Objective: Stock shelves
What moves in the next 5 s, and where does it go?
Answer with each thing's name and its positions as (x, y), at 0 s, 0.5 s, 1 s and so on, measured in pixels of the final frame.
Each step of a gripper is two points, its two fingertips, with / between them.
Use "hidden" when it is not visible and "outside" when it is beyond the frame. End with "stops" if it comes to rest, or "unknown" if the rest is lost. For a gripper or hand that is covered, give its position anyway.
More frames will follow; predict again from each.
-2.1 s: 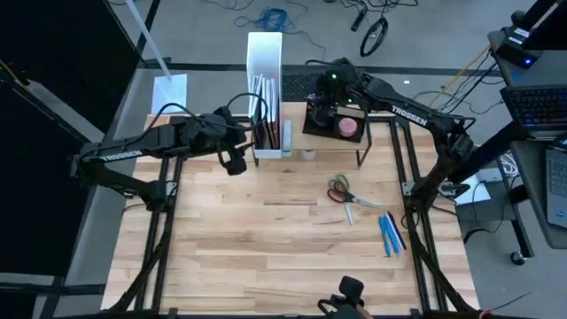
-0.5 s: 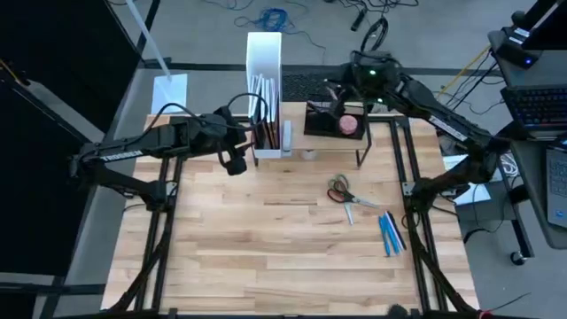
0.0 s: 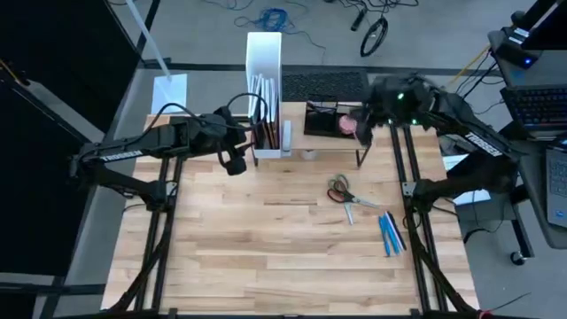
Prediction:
pink pen: (354, 133) (362, 206) (372, 223) (376, 233) stops
right gripper: (350, 117)/(352, 113) (353, 198)/(356, 194) (366, 214)/(369, 211) (369, 221)/(376, 217) (343, 193)/(352, 184) (318, 138)/(325, 125) (324, 111)/(329, 97) (332, 114)/(335, 101) (342, 121)/(345, 107) (341, 126)/(346, 113) (341, 128)/(346, 115)

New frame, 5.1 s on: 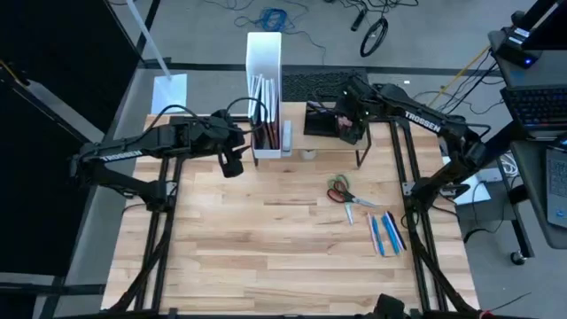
round pink container: (348, 124) (348, 124) hidden hidden hidden (358, 113) hidden hidden hidden hidden hidden
right gripper: (341, 128)/(346, 115) (342, 129)/(347, 116) (344, 131)/(349, 118) (344, 131)/(349, 118) (350, 124)/(355, 111) (353, 118)/(359, 105) (352, 115)/(357, 103) (352, 116)/(358, 103) (350, 118)/(355, 106) (346, 122)/(351, 109) (346, 123)/(351, 111)

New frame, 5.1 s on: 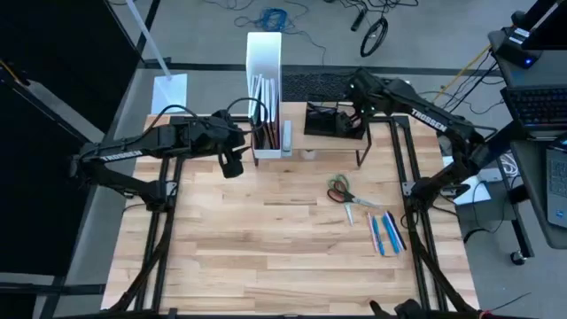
round pink container: hidden hidden hidden hidden hidden hidden (359, 119) (375, 122) (378, 139) (378, 160) (379, 165)
right gripper: (346, 123)/(351, 111) (343, 127)/(348, 114) (343, 127)/(348, 114) (342, 128)/(347, 115) (342, 128)/(347, 115) (346, 127)/(352, 114) (354, 125)/(359, 113) (372, 128)/(377, 115) (375, 145)/(380, 132) (374, 165)/(379, 153) (376, 171)/(381, 158)

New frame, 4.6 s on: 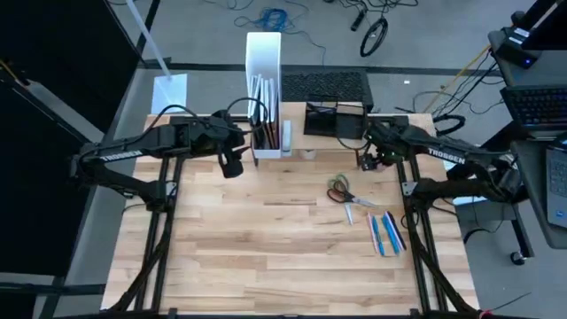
round pink container: (377, 164) (380, 166) (382, 167) (376, 176) (372, 181) (370, 183) stops
right gripper: (374, 169)/(379, 157) (376, 171)/(381, 159) (378, 173)/(384, 160) (374, 182)/(378, 169) (371, 188)/(373, 174) (368, 190)/(371, 174) (362, 184)/(365, 167) (348, 165)/(358, 151) (340, 139)/(352, 127) (339, 112)/(348, 99) (342, 108)/(348, 98)

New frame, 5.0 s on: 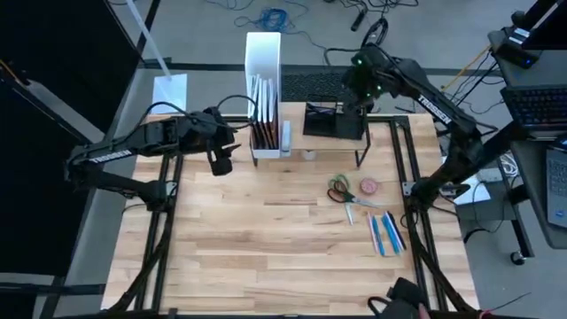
black mesh desk organizer: (334, 118) (333, 118) (332, 118) (331, 119) (332, 124) (333, 132) (332, 142) (326, 161) (315, 191) (301, 211) (297, 220)
left gripper: (241, 145)/(237, 131) (241, 146)/(238, 131) (242, 146)/(238, 132) (242, 146)/(238, 132) (242, 146)/(238, 132) (242, 146)/(238, 132) (242, 146)/(238, 132) (242, 149)/(238, 135) (242, 160)/(239, 146) (245, 167)/(242, 153) (257, 178)/(254, 164)
right gripper: (342, 108)/(348, 98) (341, 112)/(347, 104) (341, 116)/(346, 109) (341, 120)/(346, 114) (346, 123)/(349, 119) (347, 129)/(351, 125) (348, 137)/(352, 133) (341, 154)/(345, 151) (330, 183)/(333, 180) (319, 205)/(322, 201) (315, 215)/(318, 212)

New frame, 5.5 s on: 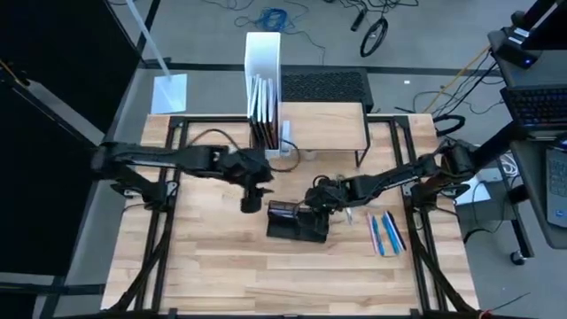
left gripper: (274, 191)/(274, 178) (273, 206)/(277, 194) (274, 209)/(279, 198) (275, 212)/(281, 202) (276, 215)/(283, 206) (274, 215)/(281, 206) (276, 214)/(282, 204) (277, 212)/(282, 202) (279, 211)/(282, 201) (282, 212)/(284, 204) (283, 213)/(285, 205)

